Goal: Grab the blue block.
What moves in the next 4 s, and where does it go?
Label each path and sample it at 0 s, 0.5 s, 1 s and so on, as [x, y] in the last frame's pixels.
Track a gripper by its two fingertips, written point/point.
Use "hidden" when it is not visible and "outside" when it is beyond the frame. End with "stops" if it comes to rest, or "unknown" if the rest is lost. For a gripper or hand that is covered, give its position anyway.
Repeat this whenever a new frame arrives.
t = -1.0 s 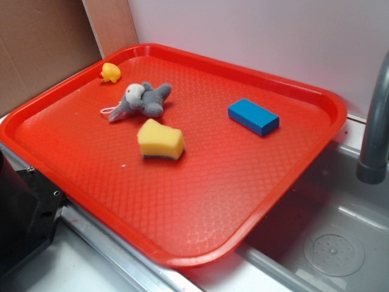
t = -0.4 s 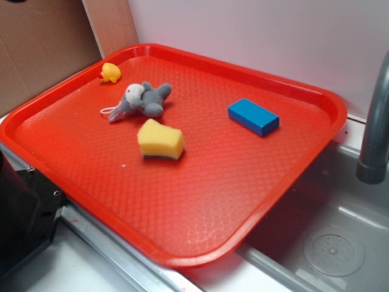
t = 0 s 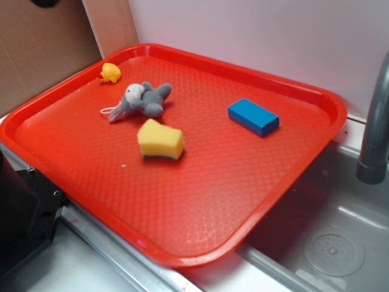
blue block: [253, 117] [253, 117] [253, 117] [254, 117] [258, 116] [259, 117] [247, 120] [217, 74] [168, 19]
robot's right gripper: outside/[61, 14] [120, 14]/[124, 41] [209, 52]/[191, 78] [254, 83]/[222, 105] [269, 109]/[238, 128] [270, 114]/[245, 130] [251, 110]/[230, 128] [203, 68]/[199, 88] [137, 26]/[152, 38]

